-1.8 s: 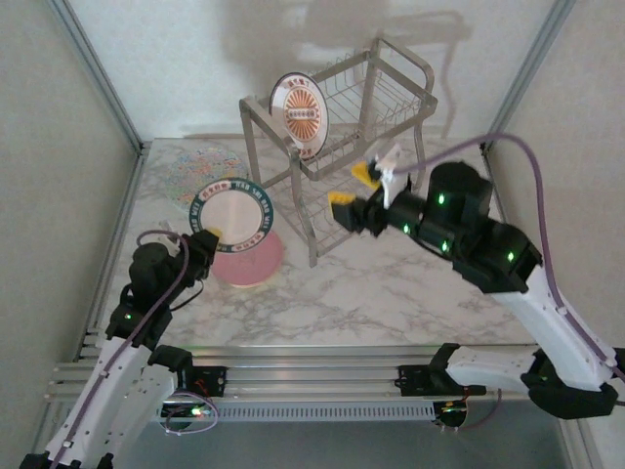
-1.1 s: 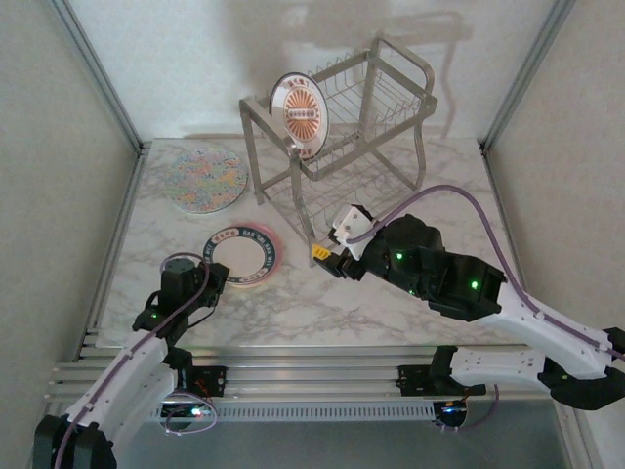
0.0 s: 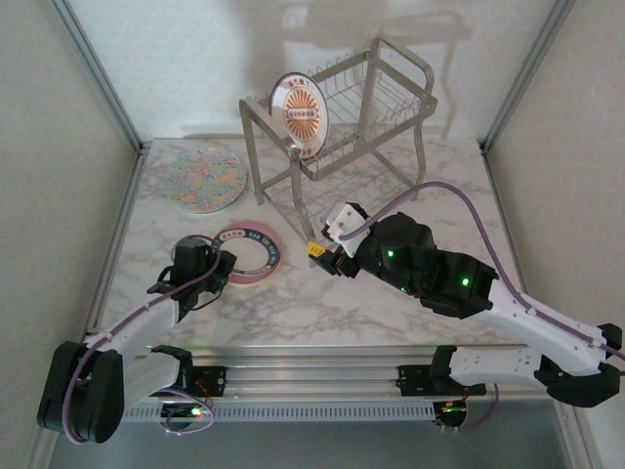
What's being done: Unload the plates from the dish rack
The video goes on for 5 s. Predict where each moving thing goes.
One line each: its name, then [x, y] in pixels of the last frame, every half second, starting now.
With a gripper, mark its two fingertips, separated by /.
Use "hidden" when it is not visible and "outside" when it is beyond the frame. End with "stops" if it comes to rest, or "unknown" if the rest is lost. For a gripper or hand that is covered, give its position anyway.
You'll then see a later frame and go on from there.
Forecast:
white plate with orange sunburst: [299, 116] [299, 116] [299, 116] [299, 116] [299, 116] [299, 116] [299, 116] [299, 116] [299, 116] [302, 112] [321, 91]
robot's left gripper: [230, 265]/[233, 259] [226, 266]/[235, 249] [225, 271]/[235, 254] [215, 269]/[227, 251] [211, 258]/[222, 240] [205, 165]/[213, 148] [203, 129]/[211, 117] [203, 123]/[211, 111] [200, 120]/[208, 108] [199, 120]/[207, 109] [208, 119]/[215, 107]
robot's right gripper: [311, 242]/[331, 215] [310, 241]/[331, 213] [308, 240]/[329, 212] [304, 241]/[326, 212] [305, 216]/[331, 188] [332, 105]/[365, 97] [316, 103]/[343, 98] [308, 106]/[323, 103] [309, 105]/[315, 104] [314, 102]/[318, 101] [334, 81]/[338, 80]

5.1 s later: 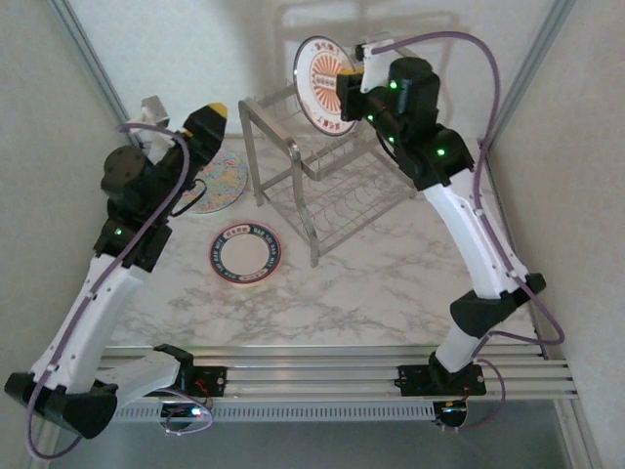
white plate with orange sunburst: [326, 86] [357, 70] [345, 73] [342, 75] [332, 74] [298, 87] [239, 125] [230, 189] [235, 245] [240, 246] [245, 248]
robot's left gripper: [217, 118]/[224, 106] [285, 105]/[293, 95] [306, 100]/[311, 90] [312, 94]/[313, 93] [310, 91]/[311, 90] [272, 98]/[272, 97] [214, 145]/[214, 144] [208, 219]/[209, 218] [218, 260]/[219, 259] [226, 262]/[226, 261] [230, 263]/[231, 261]
robot's right gripper: [341, 75]/[345, 74] [377, 62]/[381, 63] [367, 67]/[370, 68] [362, 71]/[365, 72] [360, 77]/[375, 84] [380, 95]/[402, 86] [362, 146]/[389, 130] [349, 186]/[374, 167] [327, 220]/[348, 197] stops

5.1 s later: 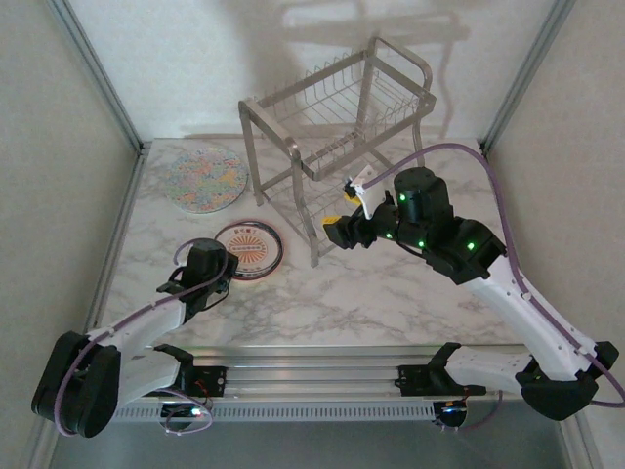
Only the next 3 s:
robot's left gripper: [230, 263]/[232, 258] [227, 266]/[234, 251] [223, 268]/[232, 250] [217, 267]/[227, 245] [195, 220]/[218, 192] [142, 247]/[173, 225] [159, 229]/[192, 216]
robot's right gripper: [324, 220]/[344, 197] [321, 220]/[342, 197] [321, 220]/[342, 197] [323, 212]/[346, 190] [397, 175]/[437, 180] [408, 229]/[443, 231] [411, 231]/[444, 233]

